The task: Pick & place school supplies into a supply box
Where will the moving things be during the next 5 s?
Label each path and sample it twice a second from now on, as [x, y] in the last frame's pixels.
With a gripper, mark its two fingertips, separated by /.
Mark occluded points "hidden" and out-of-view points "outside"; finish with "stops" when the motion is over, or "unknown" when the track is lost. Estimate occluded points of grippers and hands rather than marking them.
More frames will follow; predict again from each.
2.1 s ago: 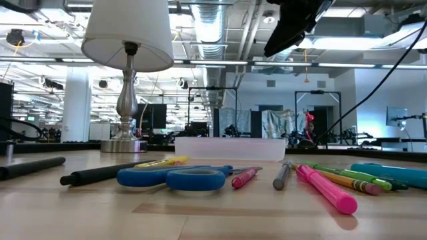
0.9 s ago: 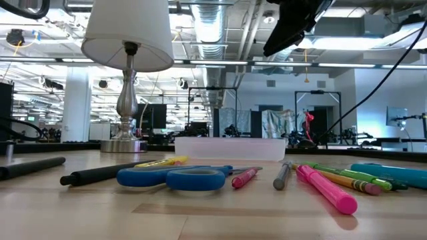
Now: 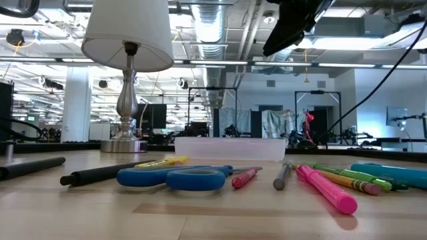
dark green pen: hidden hidden hidden hidden hidden [72, 101] [164, 104] [211, 103] [213, 109] [221, 121] hidden
robot's left gripper: outside outside outside outside outside [45, 109]/[44, 109] [173, 106]/[173, 106] [212, 104]/[212, 104] [214, 110]/[214, 110] [219, 123]/[219, 123] [222, 109]/[224, 107]
robot's right gripper: [265, 50]/[265, 55] [263, 49]/[263, 53] [262, 50]/[262, 54] [262, 51]/[262, 55] [262, 50]/[262, 54] [264, 45]/[264, 50] [271, 33]/[270, 40] [286, 29]/[285, 38] [286, 30]/[288, 40] [313, 46]/[316, 55] [368, 58]/[376, 67]

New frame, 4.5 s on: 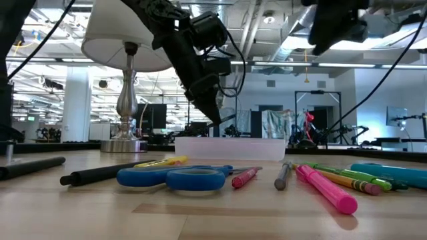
robot's left gripper: [219, 123]/[219, 123] [222, 109]/[224, 107] [220, 54]/[221, 48] [216, 45]/[216, 38] [216, 43]/[216, 35] [216, 38]/[216, 29] [216, 35]/[215, 25] [213, 22]/[213, 11] [209, 12]/[209, 1] [201, 24]/[201, 15] [201, 24]/[200, 15]
robot's right gripper: [313, 46]/[316, 55] [368, 58]/[376, 67] [420, 117]/outside outside outside outside outside outside outside outside outside

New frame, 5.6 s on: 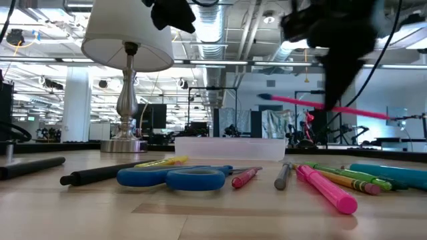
pink paintbrush: [326, 107] [252, 113] [237, 116] [234, 124] hidden hidden hidden hidden hidden hidden hidden
black marker: [31, 167] [31, 167] [31, 167] [31, 167] [31, 167] [31, 167] [31, 167] [31, 167] [37, 168] [54, 167] [67, 165]
robot's left gripper: [194, 30]/[194, 20] [177, 28]/[178, 18] [160, 32]/[163, 26] [159, 32]/[163, 27] [158, 33]/[162, 29] [159, 36]/[162, 35] [136, 87]/[127, 84] [83, 96]/[48, 89] [61, 152]/[30, 151] [60, 179]/[29, 180] [54, 180]/[51, 180]
robot's right gripper: [325, 110]/[325, 110] [256, 116]/[256, 116] [240, 117]/[240, 117] [240, 130]/[240, 130] [241, 129]/[243, 129] [231, 77]/[234, 80] [236, 40]/[239, 47] [251, 24]/[251, 33] outside/[279, 7] outside outside

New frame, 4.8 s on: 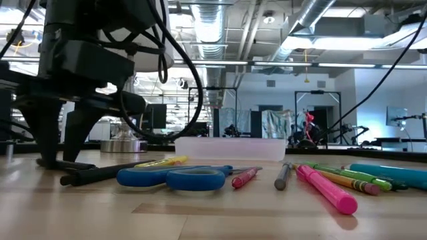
black marker: [66, 165] [68, 165] [71, 144] [155, 105] [201, 107] hidden hidden hidden hidden hidden hidden
robot's left gripper: [59, 180]/[46, 181] [61, 176]/[55, 176] [59, 152]/[57, 152] [152, 104]/[152, 104] [208, 106]/[209, 106] [212, 117]/[214, 117] [214, 106]/[217, 105] [215, 55]/[215, 51] [212, 48]/[213, 44] stops
robot's right gripper: outside outside outside outside/[317, 5] [313, 1]/[315, 8] [314, 2]/[316, 9] [326, 14]/[329, 22] [358, 49]/[364, 61] outside outside outside

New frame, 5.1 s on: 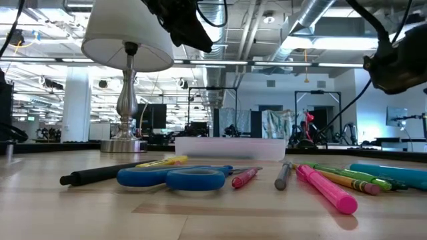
orange pencil: hidden hidden hidden [403, 137] [349, 102] [279, 100] [240, 114] hidden hidden hidden hidden
robot's left gripper: [211, 50]/[211, 46] [207, 53]/[207, 48] [160, 78]/[156, 74] [149, 83]/[144, 79] [133, 102]/[127, 97] [134, 81]/[132, 77] [134, 60]/[136, 54] [132, 57]/[135, 51] [132, 57]/[135, 51] [132, 57]/[141, 47] [128, 106]/[143, 94]
robot's right gripper: outside outside outside outside [337, 102]/[337, 102] [266, 100]/[266, 100] [242, 117]/[242, 117] [242, 131]/[243, 131] [240, 119]/[243, 120] [252, 58]/[254, 62] [278, 45]/[279, 49]

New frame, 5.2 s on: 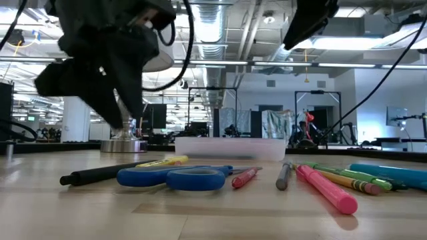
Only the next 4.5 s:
black click pen: [107, 173] [107, 173] [102, 171] [93, 169] [91, 167] [92, 166] [93, 166] [94, 165] [95, 165] [118, 133]
robot's left gripper: [122, 129]/[138, 119] [118, 155]/[136, 147] [109, 177]/[126, 173] [79, 173]/[89, 175] [74, 168]/[74, 174] [94, 169]/[96, 172] [106, 168]/[108, 172] [95, 176]/[96, 178] [95, 173]/[95, 173] [111, 136]/[112, 136]
robot's right gripper: [286, 45]/[286, 49] [289, 43]/[289, 47] [289, 44]/[289, 47] [289, 42]/[289, 46] [297, 33]/[296, 38] [320, 28]/[318, 35] [344, 31]/[342, 36] [347, 31]/[345, 36] [345, 31]/[344, 36] [347, 42]/[346, 47]

